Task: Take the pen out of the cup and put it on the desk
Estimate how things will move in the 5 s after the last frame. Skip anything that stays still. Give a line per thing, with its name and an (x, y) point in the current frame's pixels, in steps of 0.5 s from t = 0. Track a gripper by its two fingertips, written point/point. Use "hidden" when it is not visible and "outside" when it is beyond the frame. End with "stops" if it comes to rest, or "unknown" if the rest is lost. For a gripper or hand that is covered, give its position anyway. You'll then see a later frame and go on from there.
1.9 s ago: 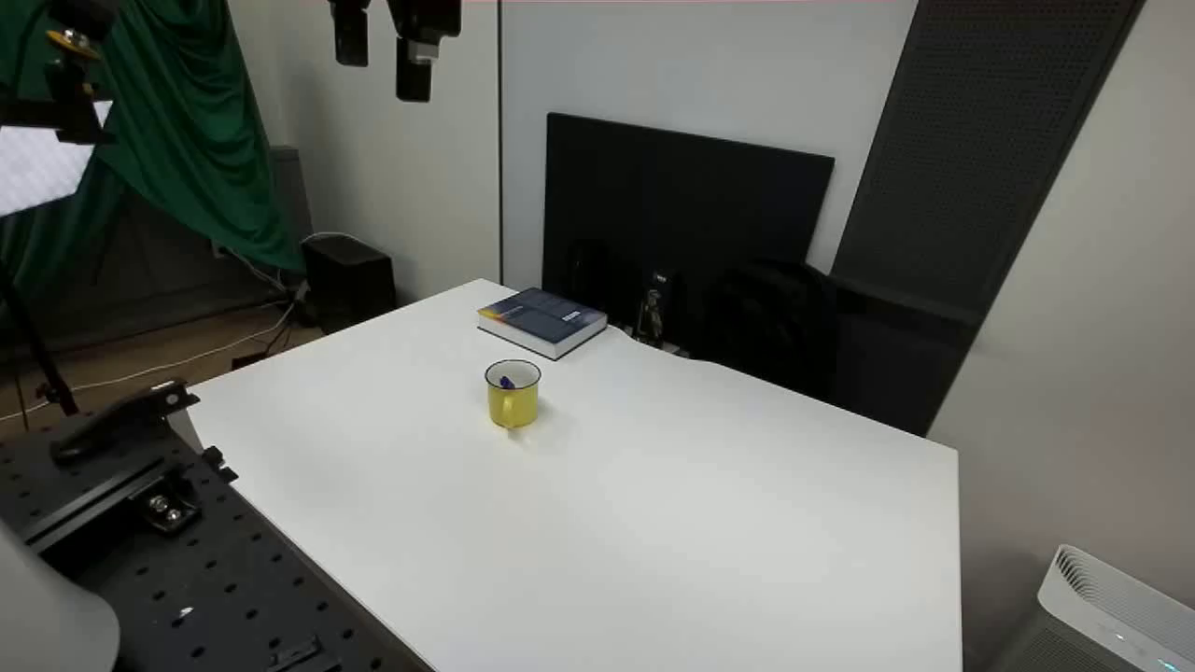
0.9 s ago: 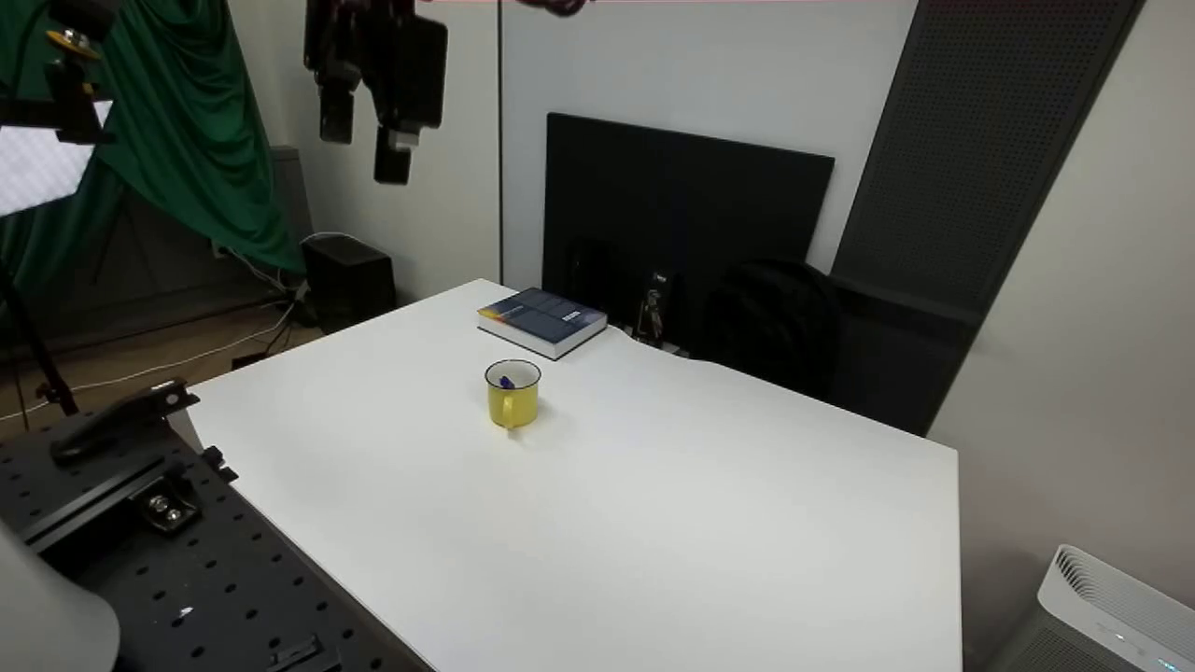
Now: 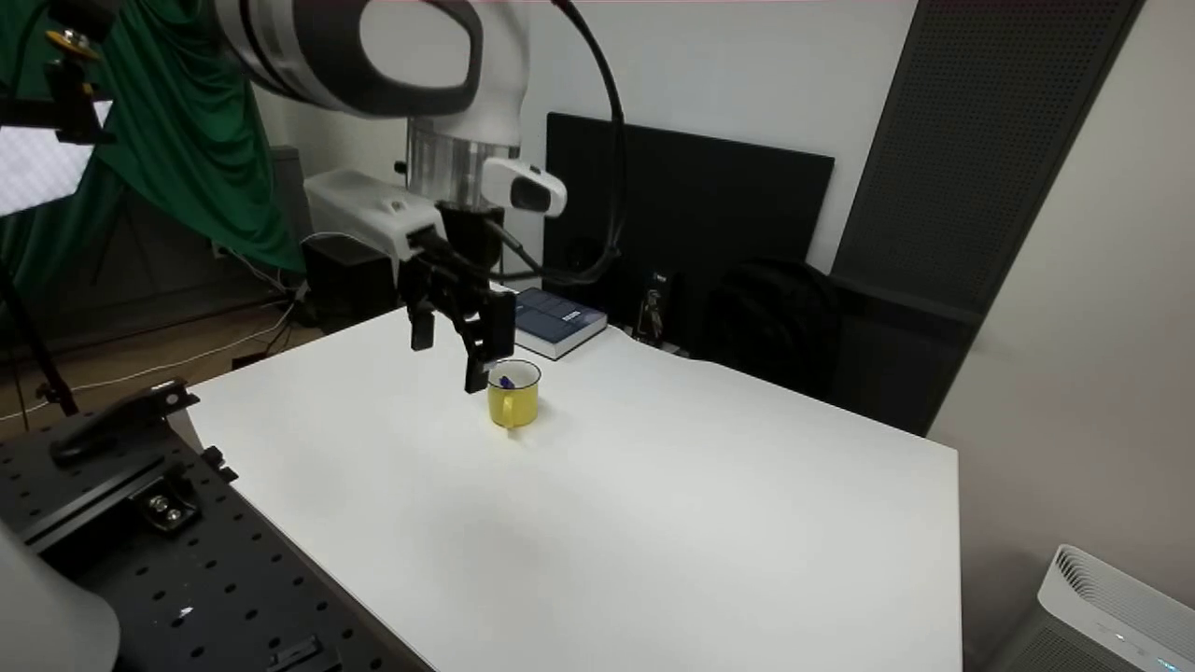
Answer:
gripper: (478, 382)/(428, 345) (515, 444)/(465, 412) (577, 460)/(535, 434) (589, 414)/(562, 386) (558, 376)/(542, 344) (555, 378)/(539, 345) (549, 385)/(534, 351) (543, 400)/(531, 365) (532, 405)/(520, 371) (529, 399)/(518, 364) (511, 399)/(505, 363)

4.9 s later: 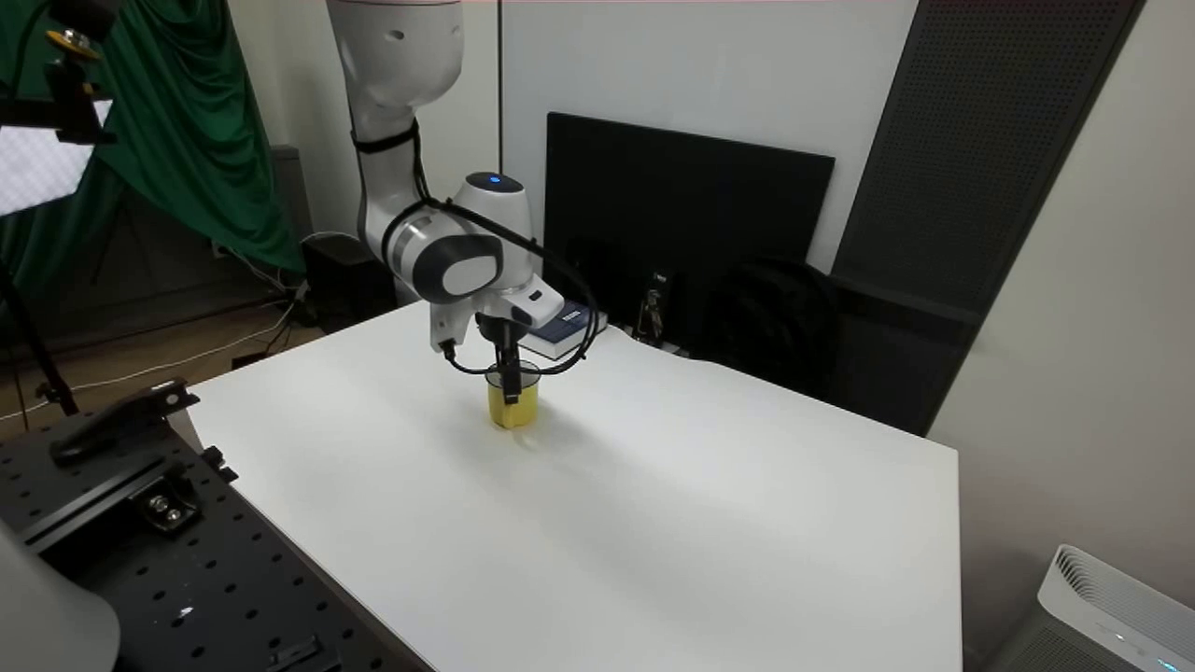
white marker pen with blue cap: hidden hidden hidden hidden hidden (519, 390) (519, 390) (519, 390) (518, 389) (526, 376) (549, 336)
yellow mug: (513, 394) (513, 394) (513, 393) (515, 390) (517, 384) (520, 390) (521, 392) (521, 392) (521, 392) (529, 388) (545, 382)
gripper: (513, 399)/(506, 363) (510, 397)/(506, 367) (508, 392)/(506, 379) (512, 384)/(510, 373) (516, 370)/(514, 362) (519, 376)/(515, 360) (521, 381)/(513, 349) (505, 384)/(498, 353) (497, 379)/(494, 366) (503, 373)/(501, 365) (535, 325)/(532, 318)

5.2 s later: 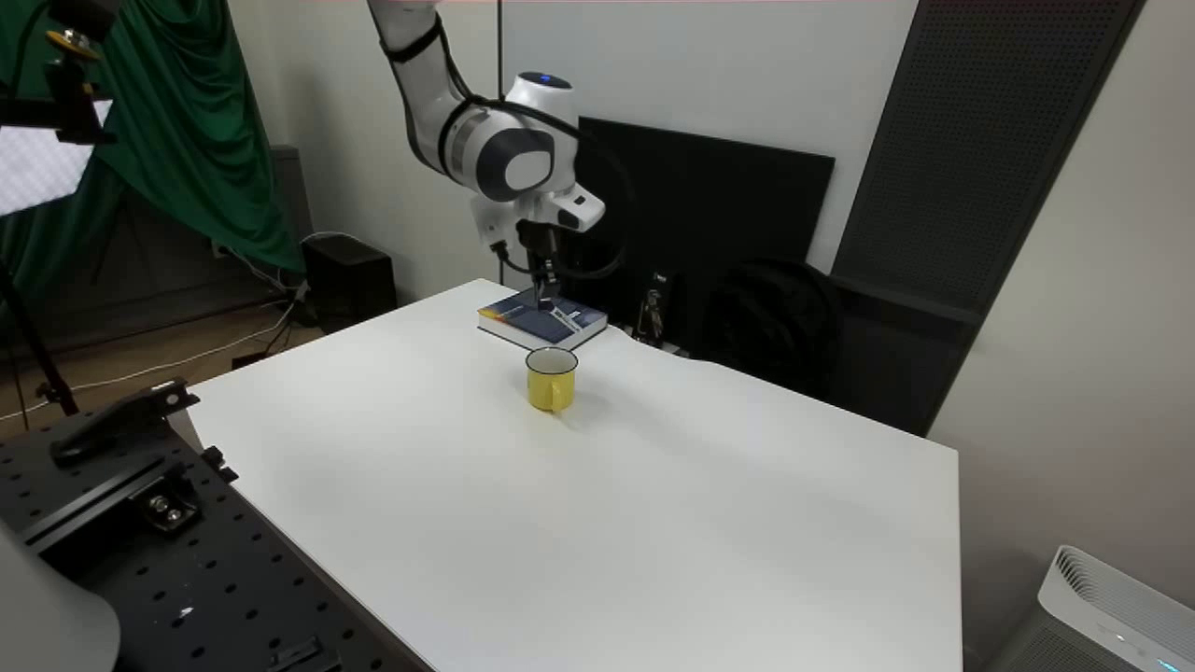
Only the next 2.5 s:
white marker pen with blue cap: (560, 315) (615, 391) (670, 472) (644, 557) (633, 590) (633, 590)
gripper: (545, 306)/(542, 299) (597, 345)/(594, 338) (648, 460)/(643, 452) (605, 555)/(600, 545) (586, 528)/(572, 502) (593, 444)/(556, 419)

